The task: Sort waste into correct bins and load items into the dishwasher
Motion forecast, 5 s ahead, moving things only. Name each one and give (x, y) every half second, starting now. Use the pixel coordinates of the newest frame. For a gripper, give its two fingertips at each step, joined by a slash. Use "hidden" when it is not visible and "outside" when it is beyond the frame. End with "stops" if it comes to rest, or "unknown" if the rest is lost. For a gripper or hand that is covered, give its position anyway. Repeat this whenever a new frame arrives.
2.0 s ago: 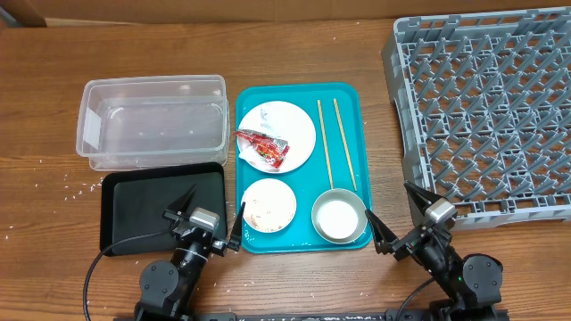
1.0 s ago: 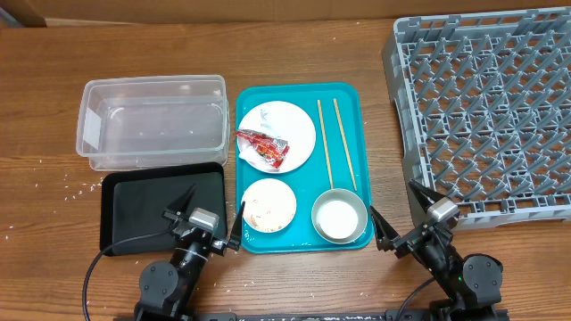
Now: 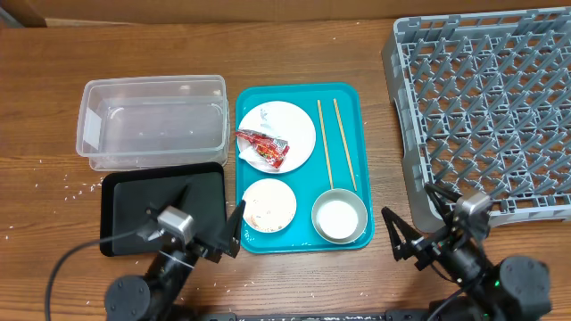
white cup: (338, 219) (338, 219) (338, 219) (338, 219) (339, 197) (331, 173) (320, 149) (322, 133) (452, 139) (480, 165) (466, 166)
robot's left gripper: (194, 176)/(243, 199) (214, 167)/(260, 176) (275, 197)/(311, 206) (311, 210)/(328, 216) (318, 211)/(318, 211) (301, 132)/(301, 132) (311, 136)/(311, 136) (311, 138)/(311, 136) (293, 146)/(306, 139) (285, 151)/(304, 145) (276, 169)/(301, 165)
robot's right gripper: (384, 208)/(424, 184) (378, 161)/(419, 155) (382, 148)/(421, 159) (389, 143)/(429, 161) (389, 142)/(429, 161) (362, 139)/(387, 131) (325, 158)/(335, 136) (334, 145)/(342, 132) (459, 143)/(479, 162) (479, 154)/(502, 174) (466, 132)/(501, 165)

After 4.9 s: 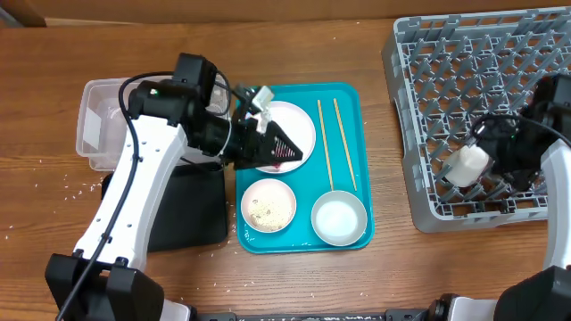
small pinkish-white bowl: (269, 205) (269, 205) (269, 205) (259, 212) (227, 189) (191, 196) (188, 194) (194, 189) (200, 185) (235, 176) (238, 164)
white rice: (268, 210) (268, 210) (268, 210) (258, 218) (225, 196) (185, 210) (178, 213) stops
robot's left gripper: (280, 161)/(302, 156) (275, 199)/(305, 202) (286, 209)/(301, 209) (285, 213)/(285, 213) (247, 179)/(248, 179) (191, 186)/(191, 186) (184, 178)/(184, 178) (187, 177)/(187, 177) (192, 175)/(192, 175) (265, 189)/(265, 188) (236, 152)/(236, 152)
robot's right gripper: (465, 140)/(502, 172) (454, 119)/(484, 152) (448, 127)/(477, 159) stops

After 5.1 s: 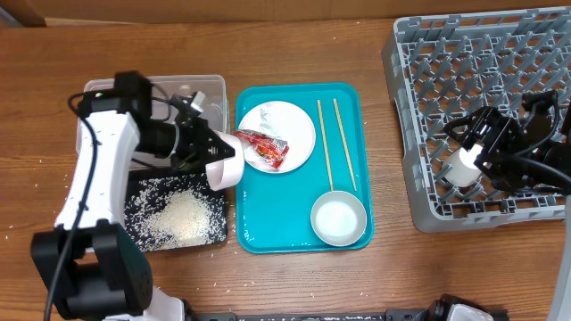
small pinkish-white bowl: (225, 160) (243, 178) (261, 196) (275, 210) stops
crumpled white napkin: (261, 137) (261, 137) (261, 137) (261, 138) (263, 138) (255, 128) (186, 111) (156, 125) stops
red snack wrapper: (265, 147) (265, 147) (265, 147) (265, 147) (264, 147) (257, 145) (259, 143) (259, 143) (262, 146) (252, 143) (211, 128)
robot's left gripper: (235, 154)/(235, 154) (293, 212)/(293, 212) (268, 187)/(310, 197) (252, 124)/(283, 125) (277, 133)/(277, 133) (268, 118)/(268, 118) (178, 97)/(193, 93) (237, 117)/(278, 115) (258, 156)/(271, 155) (252, 133)/(252, 133) (179, 129)/(208, 123)

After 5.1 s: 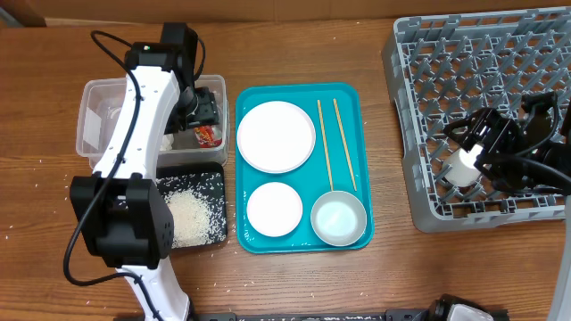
grey bowl: (339, 218) (339, 218) (339, 218) (339, 218) (339, 218) (339, 218) (339, 218) (339, 218) (339, 218) (339, 217) (351, 200)
robot's left gripper: (179, 133)/(212, 127) (143, 161)/(198, 147) (119, 169)/(184, 163) (144, 124)/(205, 143) (162, 171)/(216, 187) (180, 182)/(227, 197) stops
robot's right gripper: (445, 130)/(475, 161) (445, 129)/(475, 160) (445, 129)/(475, 160) (446, 129)/(475, 160) (446, 129)/(476, 160) (446, 129)/(476, 160) (446, 129)/(476, 160) (456, 102)/(485, 131) (371, 174)/(400, 179) (358, 209)/(375, 211) (371, 210)/(371, 210)

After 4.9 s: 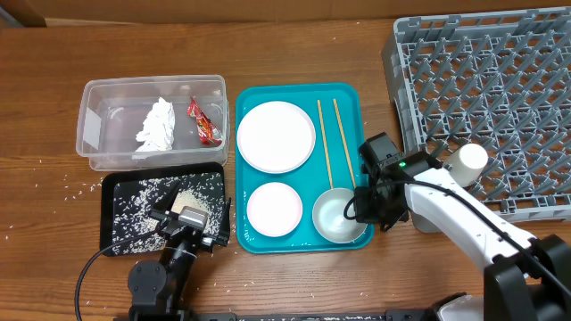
white cup: (465, 165) hidden (465, 165) (465, 166) (465, 167) (469, 169) (469, 169) (470, 169) (472, 170) (472, 175) (475, 176)
grey bowl: (340, 215) (421, 107) (510, 73) hidden hidden hidden hidden hidden hidden (459, 131) (459, 131)
robot's right gripper: (367, 217)/(367, 217) (461, 115)/(461, 115) (524, 95)/(524, 95) (495, 108)/(495, 109) (474, 123)/(474, 123) (477, 101)/(477, 101) (509, 96)/(510, 96) (502, 120)/(502, 120) (482, 135)/(495, 137) (433, 123)/(465, 126) (339, 136)/(362, 137)

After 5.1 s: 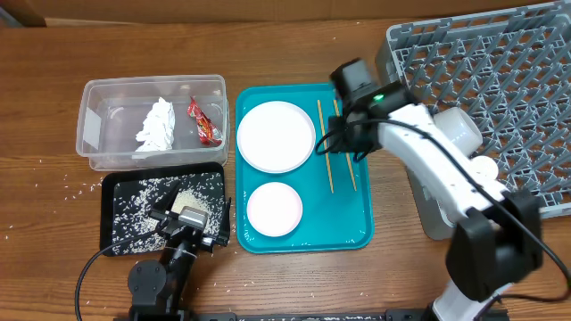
wooden chopstick: (326, 146) (329, 147) (345, 121) (385, 78) (420, 76) hidden hidden hidden hidden hidden hidden
wooden chopstick: (344, 144) (344, 144) (344, 144) (344, 144) (344, 144) (344, 144) (346, 144) (359, 96) (426, 55) hidden hidden
robot's right gripper: (335, 144)/(352, 143) (328, 170)/(343, 167) (340, 162)/(340, 162) (419, 100)/(419, 100) (413, 107)/(433, 101) (331, 137)/(348, 131) (347, 165)/(356, 163) (351, 141)/(352, 141) (431, 97)/(431, 97) (406, 124)/(428, 119) (294, 172)/(313, 170)

